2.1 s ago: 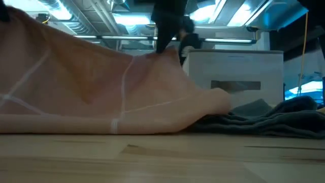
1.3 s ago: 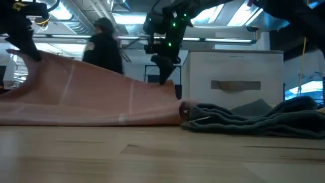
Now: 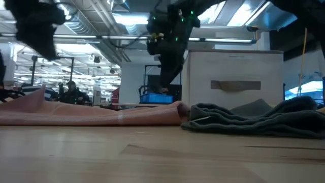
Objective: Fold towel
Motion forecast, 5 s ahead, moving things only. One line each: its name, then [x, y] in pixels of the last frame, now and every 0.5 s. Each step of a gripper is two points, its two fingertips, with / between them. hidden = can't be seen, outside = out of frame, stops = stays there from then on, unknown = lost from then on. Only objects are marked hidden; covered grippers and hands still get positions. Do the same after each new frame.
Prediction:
dark gray folded towel: [260, 119] [261, 119] [262, 119] [269, 122] [269, 123] [270, 123] [271, 123] [272, 123] [269, 122] stops
left gripper: [56, 60]/[50, 58] [64, 79]/[59, 78] [71, 98]/[68, 97] [72, 102]/[69, 101] [71, 103]/[68, 101] [71, 103]/[68, 101] [72, 103]/[69, 101] [76, 102]/[72, 101] stops
right gripper: [161, 88]/[164, 88] [200, 101]/[203, 101] [238, 114]/[242, 114] [218, 94]/[222, 93] [195, 104]/[198, 104] [191, 113]/[193, 115] [190, 114]/[193, 117] [189, 108]/[193, 111] [185, 107]/[189, 112] [193, 116]/[200, 118] [181, 105]/[184, 109]

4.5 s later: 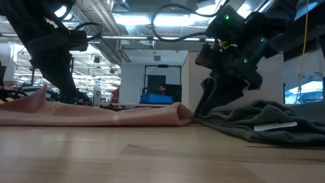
pink towel with white stripes: [90, 113] [89, 113] [89, 113] [90, 113] [91, 112] [91, 112] [86, 113] [88, 114] [99, 108] [103, 108] [106, 110]
left gripper: [77, 102]/[74, 101] [77, 102]/[74, 101] [78, 102]/[75, 101] [80, 102]/[77, 101] [81, 102]/[78, 101] [83, 103]/[80, 101] [85, 105]/[82, 103] [74, 119]/[70, 118] [76, 118]/[73, 117] [77, 119]/[74, 117] [73, 119]/[73, 117]
right gripper: [193, 116]/[200, 118] [181, 105]/[184, 109] [175, 113]/[179, 119] [180, 113]/[187, 117] [183, 112]/[191, 115] [176, 108]/[180, 114] [167, 112]/[173, 121] [167, 119]/[169, 121] [189, 96]/[191, 98] [205, 99]/[209, 101] [222, 86]/[226, 89]

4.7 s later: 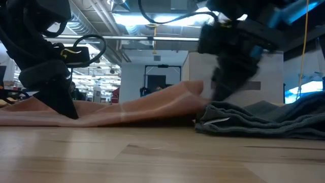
pink towel with white stripes: [104, 108] [106, 111] [104, 112] [106, 119] [117, 121] [117, 121] [117, 121] [117, 121] [117, 121] [117, 122] [119, 124]
dark gray folded towel: [265, 118] [265, 118] [265, 118] [272, 123] [274, 124] [274, 124] [274, 124] [274, 124] [274, 124] [277, 122] [280, 115]
left gripper: [77, 119]/[74, 117] [66, 118]/[69, 116] [0, 109]/[0, 104] outside [20, 24]/[15, 24] [70, 63]/[67, 61] [82, 81]/[79, 80] stops
right gripper: [211, 100]/[216, 102] [224, 79]/[227, 82] [148, 86]/[152, 90] [180, 115]/[198, 122] [176, 33]/[183, 39] [175, 84]/[178, 85] [222, 87]/[232, 85] [225, 100]/[236, 101] [227, 113]/[241, 117] [239, 104]/[250, 107] [259, 90]/[265, 91]

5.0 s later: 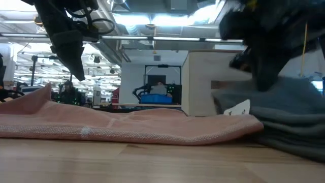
pink towel with white stripes: [119, 124] [120, 124] [120, 125] [120, 125] [120, 125] [120, 125] [120, 125] [120, 125] [120, 125] [140, 130] [156, 137]
dark gray folded towel: [280, 115] [296, 73] [304, 59] [308, 63] [305, 73] [297, 84] [296, 96] [296, 99] stops
left gripper: [83, 81]/[81, 80] [83, 81]/[80, 80] [83, 81]/[80, 80] [83, 81]/[80, 80] [85, 80]/[82, 79] [89, 79]/[87, 77] [90, 78]/[87, 77] [72, 83]/[71, 81] [49, 89]/[51, 87] [24, 109]/[35, 106] [16, 110]/[29, 106]
right gripper: [259, 90]/[265, 91] outside outside [324, 41]/[324, 41] [308, 57]/[310, 56] [284, 78]/[289, 78] [280, 76]/[287, 80] [241, 72]/[247, 76] [193, 68]/[198, 71] [227, 104]/[244, 106] [272, 115]/[292, 118]

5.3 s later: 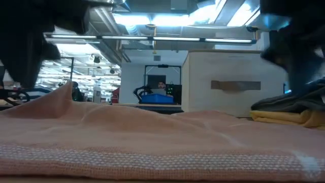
pink towel with white stripes: [157, 140] [157, 140] [157, 140] [157, 140] [157, 140] [157, 140] [158, 132] [161, 115] [164, 99] [164, 87] [163, 76]
left gripper: [25, 88]/[32, 86] [67, 73]/[72, 71] [65, 90]/[73, 88] [77, 98]/[79, 96] [76, 98]/[79, 96] [77, 97]/[80, 96] [80, 89]/[82, 88] [86, 70]/[88, 69] [83, 32]/[85, 31] outside outside
right gripper: [291, 93]/[299, 95] [221, 81]/[224, 82] [232, 104]/[235, 106] [227, 107]/[230, 108] [221, 111]/[224, 114] [224, 113]/[227, 118] [228, 103]/[231, 106] [239, 79]/[242, 81] [260, 42]/[264, 44] outside outside

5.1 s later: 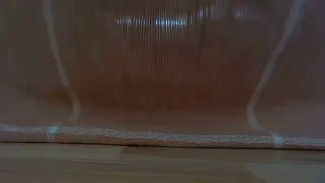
pink towel with white stripes: [162, 74] [162, 79] [163, 85] [165, 101] [165, 111] [165, 114] [165, 117] [164, 122] [163, 126] [162, 130] [162, 133]
left gripper: outside outside outside [77, 45]/[79, 44] [61, 66]/[64, 65] [63, 74]/[66, 72] [79, 79]/[82, 78] [80, 81]/[82, 79] [80, 83]/[83, 81] [56, 97]/[63, 95] [6, 121]/[21, 120]
right gripper: outside outside [309, 16]/[313, 18] [268, 66]/[271, 68] [272, 76]/[276, 78] [273, 83]/[276, 85] [253, 89]/[256, 91] [243, 87]/[246, 89] [234, 84]/[237, 86] [230, 97]/[237, 99] [233, 127]/[248, 129]

